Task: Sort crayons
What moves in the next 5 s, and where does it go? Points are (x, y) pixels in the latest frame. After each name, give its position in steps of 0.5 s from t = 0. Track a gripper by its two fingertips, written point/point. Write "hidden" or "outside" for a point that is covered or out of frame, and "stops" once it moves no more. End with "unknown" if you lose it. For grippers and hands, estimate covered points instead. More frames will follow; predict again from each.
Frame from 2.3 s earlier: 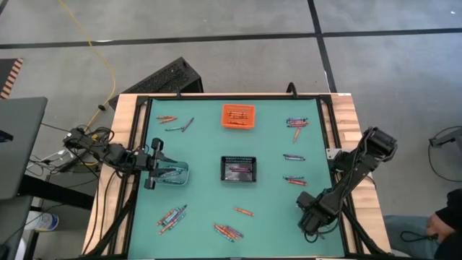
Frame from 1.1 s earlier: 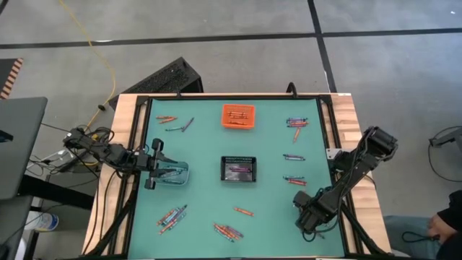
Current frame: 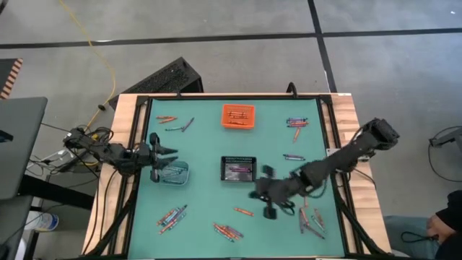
blue crayon: (252, 195) (207, 183) (170, 173) stops
robot's left gripper: (177, 151)/(177, 156) (172, 141)/(173, 143) (171, 140)/(172, 140) (172, 140)/(172, 141) stops
robot's right gripper: (251, 196)/(251, 195) (198, 176)/(198, 176) (172, 173)/(172, 173) (174, 167)/(174, 167) (176, 169)/(176, 166) (178, 169)/(178, 165) (218, 180)/(217, 175) (274, 187)/(274, 183) (300, 185)/(302, 182) (303, 193)/(306, 191) (303, 197)/(306, 195)

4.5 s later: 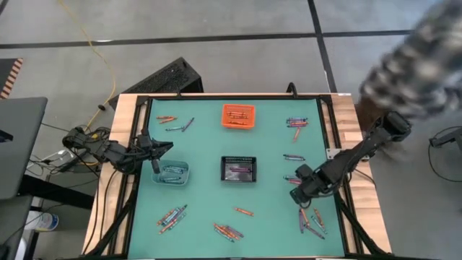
orange crayon: hidden hidden hidden hidden (264, 152) (247, 120) (237, 113) (235, 116) stops
robot's right gripper: (303, 193)/(306, 191) (303, 197)/(306, 195) (303, 196)/(305, 195) (288, 186)/(288, 186) (262, 153)/(263, 152) (249, 119)/(249, 119) (238, 113)/(238, 113) (235, 114)/(235, 114) (236, 116)/(237, 114) (240, 118)/(241, 114) (251, 155)/(251, 152)

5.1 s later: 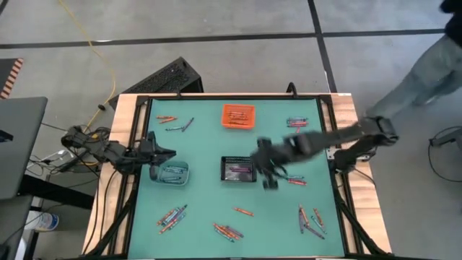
orange crayon: (243, 211) (243, 211) (243, 211) (243, 211) (243, 211) (243, 210) (245, 208) (244, 174) (243, 138) (240, 125) (237, 118)
robot's left gripper: (176, 152)/(176, 154) (201, 178)/(201, 179) (240, 219)/(240, 220) (248, 218)/(248, 219) (246, 210)/(245, 214) (242, 208)/(241, 210) (243, 207)/(243, 208) (243, 181)/(243, 182) (238, 133)/(238, 133) (235, 120)/(235, 120) (236, 114)/(236, 115)
robot's right gripper: (252, 171)/(252, 168) (258, 209)/(258, 205) (259, 214)/(259, 210) (258, 213)/(258, 209) (258, 213)/(258, 209) (258, 213)/(258, 209) (258, 213)/(258, 209) (258, 213)/(258, 209) (258, 213)/(258, 209) (255, 207)/(255, 203) (253, 204)/(253, 200)

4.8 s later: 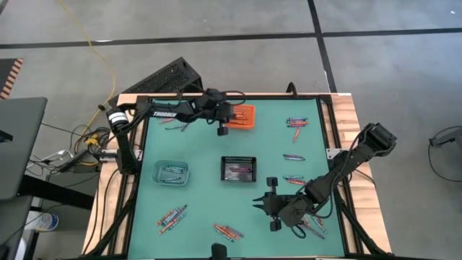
robot's left gripper: (236, 115)/(236, 116) (235, 112)/(235, 115) (219, 104)/(220, 110) (194, 125)/(195, 132) (181, 133)/(183, 139) (177, 135)/(178, 141) (181, 138)/(182, 144) stops
robot's right gripper: (254, 205)/(253, 201) (253, 204)/(253, 200) (252, 202)/(252, 198) (250, 198)/(250, 195) (275, 176)/(276, 173) (285, 155)/(285, 153) (285, 155)/(286, 153) (284, 157)/(285, 154) (286, 155)/(286, 153) (281, 150)/(281, 150) (261, 142)/(261, 142)

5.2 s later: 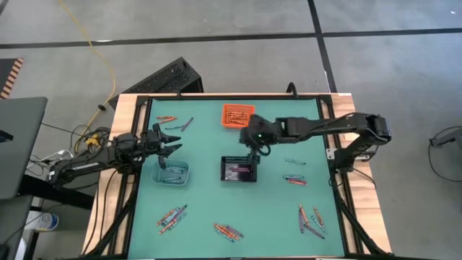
purple crayon: (314, 231) (314, 231) (314, 231) (314, 231) (314, 231) hidden hidden hidden hidden hidden (245, 177)
robot's right gripper: (240, 142)/(240, 142) (228, 164)/(228, 164) (236, 167)/(236, 167) (237, 170)/(237, 163) (249, 214)/(250, 207) (301, 245)/(305, 239) (314, 235)/(317, 229) (314, 233)/(316, 228) (313, 231)/(313, 231) (280, 208)/(280, 208) (241, 171)/(241, 170)

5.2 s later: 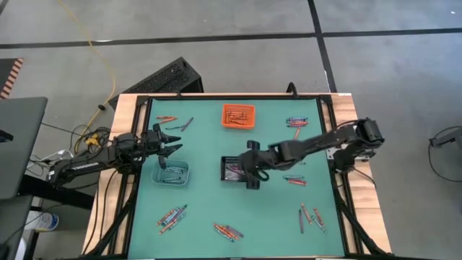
robot's left gripper: (181, 139)/(182, 144) (181, 139)/(182, 144) (181, 139)/(182, 144) (181, 139)/(182, 144) (181, 144)/(181, 147) (194, 163)/(194, 167) (193, 201)/(193, 205) (188, 211)/(189, 214) (184, 216)/(185, 219) stops
robot's right gripper: (239, 168)/(239, 168) (240, 166)/(241, 164) (254, 176)/(255, 173) (261, 201)/(261, 198) (263, 206)/(263, 203) (264, 206)/(264, 203) (277, 200)/(276, 196) (281, 194)/(279, 190) stops

